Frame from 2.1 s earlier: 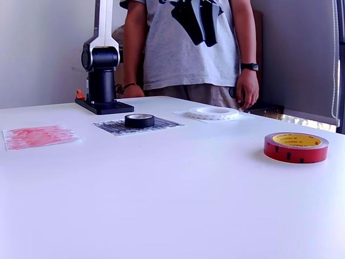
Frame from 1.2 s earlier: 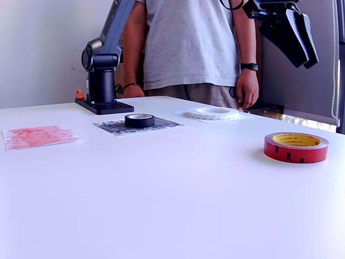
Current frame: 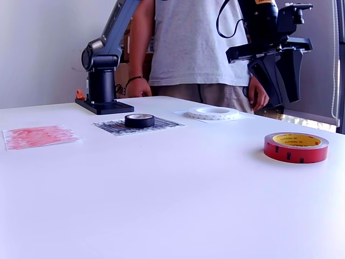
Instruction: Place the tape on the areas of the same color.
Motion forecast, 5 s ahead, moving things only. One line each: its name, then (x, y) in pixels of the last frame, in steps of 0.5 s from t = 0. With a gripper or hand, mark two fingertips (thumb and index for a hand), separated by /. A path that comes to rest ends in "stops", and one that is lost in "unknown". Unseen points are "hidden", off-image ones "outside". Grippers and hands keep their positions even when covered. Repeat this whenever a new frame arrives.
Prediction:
red tape roll: (296, 148) (296, 148) (296, 148) (296, 148) (295, 146) (281, 131) (227, 88) (133, 55) (68, 71) (51, 90) (34, 110)
black robot gripper: (278, 105)/(295, 101) (263, 128)/(281, 125) (260, 127)/(282, 124) (262, 141)/(285, 137) (260, 152)/(278, 148) (250, 138)/(261, 136) (192, 95)/(205, 93) (98, 60)/(112, 60) (37, 71)/(48, 73) (22, 90)/(32, 91) (6, 108)/(16, 110)
human hand on the left: (144, 99)/(150, 103) (163, 96)/(151, 101) (171, 97)/(154, 95) (175, 98)/(154, 95) stops
human hand on the right: (251, 103)/(254, 110) (272, 111)/(275, 118) (290, 118)/(294, 123) (297, 120)/(300, 125) (298, 121)/(301, 125) (301, 120)/(303, 125) stops

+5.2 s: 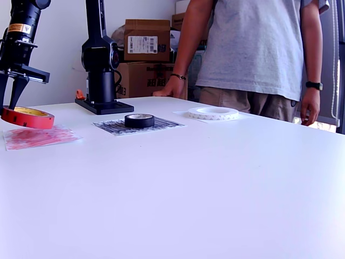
red tape roll: (27, 118) (32, 121) (37, 125) (41, 127) (40, 132) stops
black robot gripper: (0, 115)/(9, 117) (5, 119)/(14, 121) (10, 123)/(19, 125) (13, 125)/(23, 127) (10, 125)/(27, 127) (10, 110)/(29, 113) (72, 29)/(89, 38) outside outside outside (122, 8)/(131, 16)

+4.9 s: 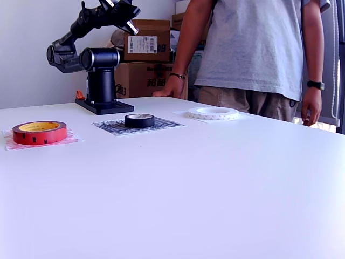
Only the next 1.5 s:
black robot gripper: (122, 5)/(132, 13) (120, 17)/(131, 25) (120, 26)/(133, 33) (120, 29)/(134, 36)
human hand on the left: (176, 99)/(154, 95) (176, 99)/(154, 95) (174, 102)/(159, 103) (164, 108)/(156, 113)
human hand on the right: (303, 120)/(306, 126) (299, 115)/(301, 122) (285, 106)/(289, 113) (249, 94)/(254, 102)

